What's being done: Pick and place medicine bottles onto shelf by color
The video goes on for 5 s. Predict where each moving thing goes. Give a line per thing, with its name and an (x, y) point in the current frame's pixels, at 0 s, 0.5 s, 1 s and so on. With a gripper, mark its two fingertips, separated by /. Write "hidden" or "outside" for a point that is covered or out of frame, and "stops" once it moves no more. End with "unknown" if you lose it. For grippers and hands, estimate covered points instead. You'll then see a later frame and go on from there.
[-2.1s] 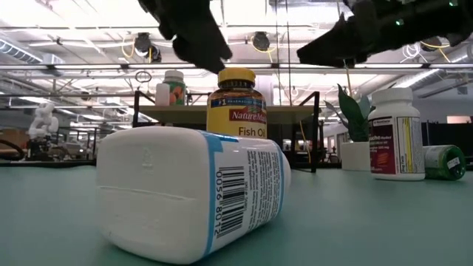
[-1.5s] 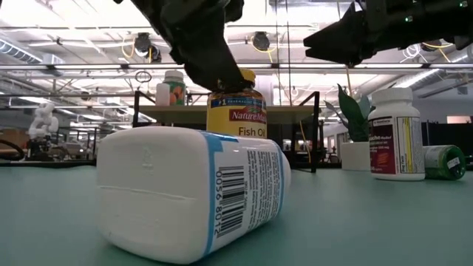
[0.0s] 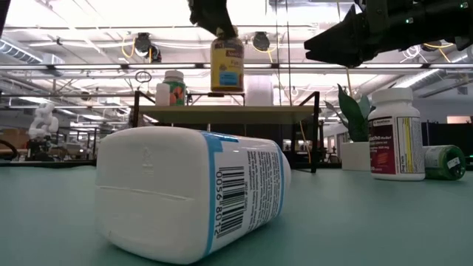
yellow fish oil bottle: (227, 59) (214, 74) (209, 86) (209, 90) (207, 88) (204, 85) (204, 88) stops
robot's left gripper: (227, 41)/(232, 37) (208, 61)/(214, 58) (207, 75)/(213, 71) (205, 78)/(212, 74) (200, 75)/(205, 72) (200, 64)/(206, 60) (201, 74)/(207, 72) (200, 77)/(208, 74) (191, 52)/(201, 49) (179, 40)/(190, 27) (182, 89)/(202, 72)

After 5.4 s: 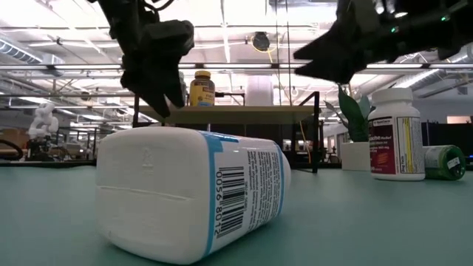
white bottle with maroon label: (396, 134) (396, 134) (396, 134) (393, 134) (380, 134) (366, 134) (357, 133) (354, 131) (342, 120) (317, 105) (292, 90)
robot's left gripper: (169, 117)/(182, 109) (235, 62)/(245, 50) (275, 68)/(284, 63) (274, 77)/(282, 74) (274, 77)/(283, 73) (274, 77)/(282, 73) (274, 77)/(282, 73) (275, 76)/(283, 72) (277, 75)/(284, 69) (281, 67)/(286, 58) (283, 62)/(283, 54)
robot's right gripper: (292, 61)/(293, 76) (320, 40)/(316, 58) (427, 76)/(413, 93) (422, 115)/(407, 125) (396, 120)/(378, 131) (380, 120)/(365, 130) (370, 128)/(355, 134) (353, 131)/(343, 135) (343, 110)/(327, 119) (320, 78)/(293, 93) (302, 76)/(270, 97)

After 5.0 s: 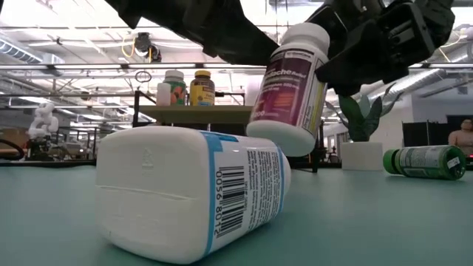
white bottle with maroon label: (292, 90) (288, 91) (283, 105) (286, 93) (289, 80) (286, 61) (287, 54) (306, 59) (312, 70) (307, 76) (303, 75)
robot's left gripper: (283, 62)/(283, 54) (281, 62)/(284, 56) (269, 78)/(273, 77) (272, 72)/(278, 68) (257, 98)/(258, 100) (273, 96)/(279, 94) (273, 92)/(279, 89) (265, 76)/(271, 74) (288, 41)/(287, 29) (293, 32)/(283, 12) (303, 36)/(297, 19)
robot's right gripper: (302, 76)/(270, 97) (297, 78)/(267, 98) (294, 93)/(273, 106) (297, 78)/(276, 92) (293, 66)/(279, 77) (290, 45)/(273, 60) (294, 47)/(278, 62) (313, 68)/(290, 81) (323, 61)/(293, 78) (315, 73)/(285, 90) (310, 64)/(281, 81)

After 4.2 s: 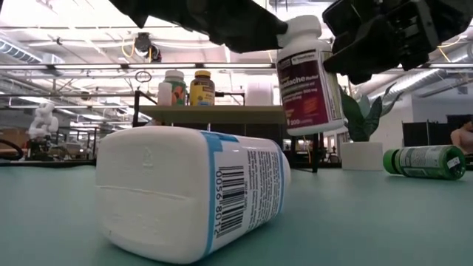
white bottle with maroon label: (309, 76) (305, 75) (301, 75) (294, 70) (285, 63) (246, 52) (211, 66) (200, 84) (203, 84) stops
robot's left gripper: (287, 46)/(286, 33) (294, 30)/(285, 10) (303, 33)/(298, 19) (299, 40)/(298, 27) (285, 30)/(286, 16) (248, 26)/(256, 17) (213, 46)/(223, 42) (202, 68)/(213, 66) (203, 68)/(216, 65) (200, 49)/(212, 47) (206, 23)/(213, 10)
robot's right gripper: (320, 66)/(290, 83) (310, 64)/(281, 81) (310, 64)/(281, 81) (304, 67)/(278, 81) (296, 52)/(272, 70) (291, 42)/(290, 57) (323, 32)/(318, 53) (322, 35)/(319, 56) (322, 34)/(318, 56) (308, 46)/(309, 67) (397, 92)/(411, 103)

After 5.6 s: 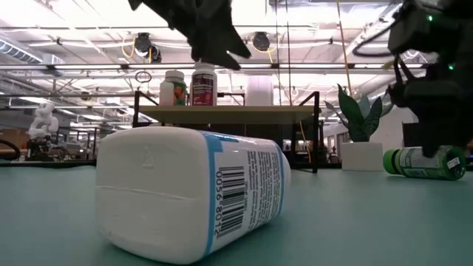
green caffeine bottle: (425, 163) (409, 159) hidden hidden hidden hidden (293, 72) (290, 74) (288, 75) (287, 70) (289, 56)
robot's left gripper: (240, 69)/(250, 58) (249, 85)/(261, 75) (268, 61)/(271, 48) outside (280, 36)/(291, 18) (285, 56)/(302, 35) (280, 64)/(300, 45) (281, 61)/(295, 49) (281, 64)/(293, 55) (283, 60)/(293, 51) (294, 36)/(298, 23)
robot's right gripper: (430, 157)/(450, 163) (415, 158)/(423, 165) outside/(353, 31) outside/(339, 26) (297, 80)/(297, 87) (302, 85)/(311, 83) (288, 87)/(298, 84) (288, 87)/(298, 85) (283, 92)/(295, 89) (290, 80)/(296, 85) (331, 33)/(304, 67)

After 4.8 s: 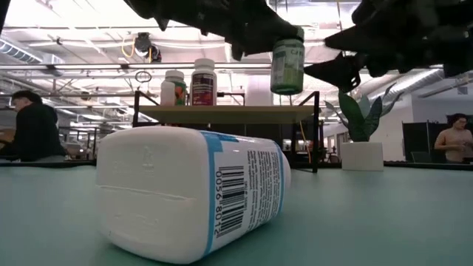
green caffeine bottle: (287, 61) (292, 47) (295, 40) (294, 44) (291, 54) (290, 55) (288, 53) (281, 56) (274, 60) (245, 64) (227, 66)
robot's left gripper: (291, 45)/(296, 33) (296, 31)/(299, 16) (298, 25)/(300, 10) (297, 26)/(301, 11) (293, 36)/(299, 21) (291, 39)/(301, 18) (292, 37)/(298, 24) (290, 42)/(296, 29) (275, 44)/(280, 34) (252, 57)/(258, 52) (217, 57)/(222, 52)
robot's right gripper: (323, 44)/(304, 72) (305, 62)/(295, 86) (306, 41)/(290, 69) (298, 53)/(290, 69) (293, 69)/(289, 81) (291, 67)/(289, 78) (290, 68)/(289, 79) (291, 70)/(289, 81) (292, 59)/(289, 76) (313, 53)/(310, 73) (328, 45)/(322, 68)

